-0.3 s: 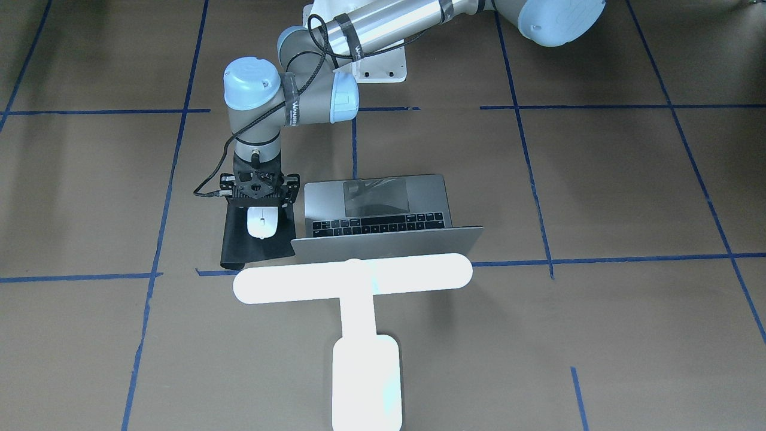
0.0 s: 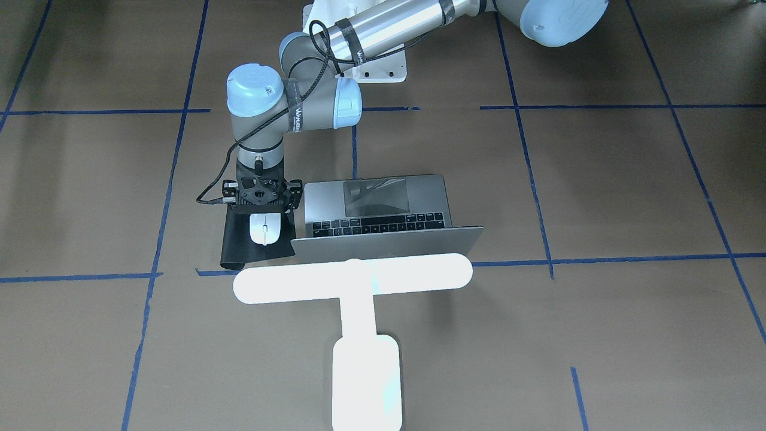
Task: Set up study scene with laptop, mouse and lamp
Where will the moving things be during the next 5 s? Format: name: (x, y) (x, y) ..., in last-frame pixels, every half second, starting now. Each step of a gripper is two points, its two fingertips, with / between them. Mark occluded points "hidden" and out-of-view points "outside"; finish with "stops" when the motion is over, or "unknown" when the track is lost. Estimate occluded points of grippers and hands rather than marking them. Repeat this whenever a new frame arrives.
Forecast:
white computer mouse: (266, 221) (264, 226) (262, 231) stops
robot's left gripper: (280, 223)/(250, 224) (285, 223)/(239, 224) (303, 197)/(258, 196) (373, 152)/(329, 150) (468, 144)/(423, 139) (594, 158)/(547, 151) (722, 146)/(673, 137) outside/(761, 130) outside outside outside

